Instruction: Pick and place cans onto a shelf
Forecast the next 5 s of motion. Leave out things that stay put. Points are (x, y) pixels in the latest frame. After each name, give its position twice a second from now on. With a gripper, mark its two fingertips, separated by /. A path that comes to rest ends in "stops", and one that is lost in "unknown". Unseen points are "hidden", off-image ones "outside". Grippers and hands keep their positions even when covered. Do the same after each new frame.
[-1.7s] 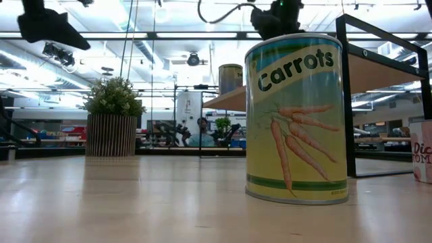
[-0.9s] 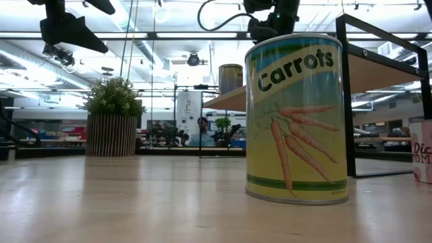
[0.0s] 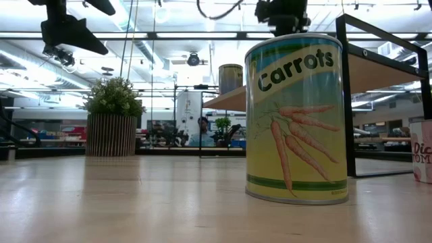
carrots can: (296, 119) (296, 119) (296, 119) (296, 119) (296, 119) (296, 119) (288, 121) (226, 73) (221, 63) (234, 65) (246, 68)
robot's left gripper: (107, 53)/(114, 14) (107, 53)/(114, 14) (105, 53)/(111, 13) (87, 54)/(82, 5) (78, 54)/(68, 2) (74, 63)/(64, 18) (74, 64)/(64, 20) (83, 61)/(79, 20) (87, 59)/(85, 20) stops
robot's right gripper: (283, 62)/(291, 58) (278, 70)/(285, 63) (274, 49)/(283, 47) outside outside (315, 16)/(264, 61) (293, 76)/(256, 94) (209, 49)/(218, 75) (208, 35)/(225, 49) (225, 33)/(239, 44) (238, 55)/(250, 62)

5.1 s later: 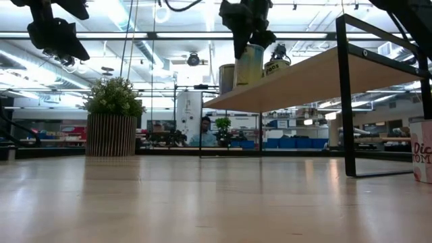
robot's left gripper: (88, 59)/(87, 20) (87, 59)/(88, 20) (88, 58)/(89, 17) (89, 56)/(90, 14) (79, 56)/(72, 8) (65, 53)/outside (67, 53)/(47, 1) (68, 53)/(48, 0) (67, 53)/outside stops
robot's right gripper: (238, 58)/(251, 65) (235, 60)/(249, 66) (236, 57)/(248, 57) (242, 35)/(248, 37) outside outside outside outside outside outside outside

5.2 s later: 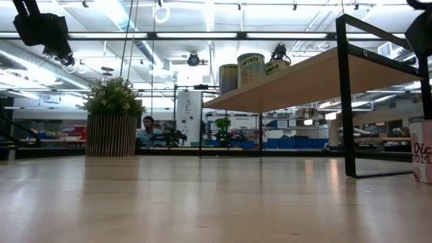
robot's left gripper: (67, 52)/outside (67, 53)/outside (69, 53)/(54, 0) (69, 52)/outside (69, 52)/outside (72, 53)/(63, 0) (72, 53)/(63, 0) (72, 53)/(63, 0) (76, 52)/(68, 2) (77, 52)/(69, 2) (73, 52)/(64, 0)
robot's right gripper: outside outside outside outside (284, 47)/(293, 58) (293, 77)/(304, 82) (289, 75)/(302, 80) (282, 28)/(294, 42) outside outside outside

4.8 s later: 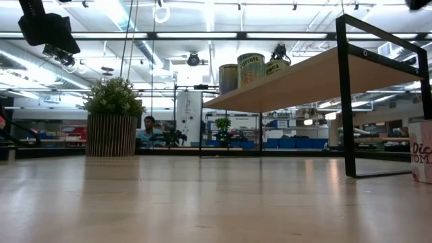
red and white diced tomatoes can: (427, 151) (427, 151) (427, 151) (427, 151) hidden hidden (263, 49) (269, 71) stops
robot's left gripper: (77, 52)/(68, 2) (72, 52)/outside (71, 52)/outside (69, 52)/outside (69, 52)/outside (70, 52)/outside (75, 53)/(70, 2) (72, 53)/(67, 0) (69, 54)/(63, 2) (67, 54)/(59, 0) (67, 53)/outside
robot's right gripper: outside outside outside outside/(430, 151) outside outside (253, 44)/(263, 53) (257, 71)/(270, 75) (267, 54)/(278, 59) (318, 55)/(321, 59) (314, 84)/(320, 83)

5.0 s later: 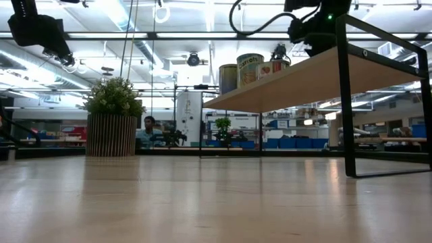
robot's left gripper: (67, 53)/outside (66, 51)/outside (54, 50)/outside (53, 49)/outside (51, 49)/outside (51, 49)/outside (48, 49)/outside stops
robot's right gripper: (314, 84)/(320, 83) (322, 28)/(326, 46) outside outside outside outside outside outside outside outside outside

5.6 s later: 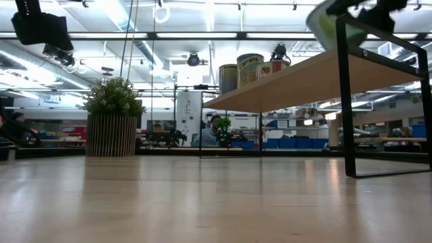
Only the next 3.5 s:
wide pale green can: (335, 27) (320, 49) (320, 50) (321, 52) stops
robot's left gripper: (68, 49)/outside (70, 51)/outside (66, 50)/outside (64, 50)/outside (56, 46)/outside (56, 46)/outside outside outside
robot's right gripper: (328, 12)/(332, 34) (314, 46)/(321, 65) (312, 33)/(316, 50) (308, 39)/(315, 46) (307, 50)/(317, 55) (307, 56)/(317, 57) (297, 25)/(306, 28) outside

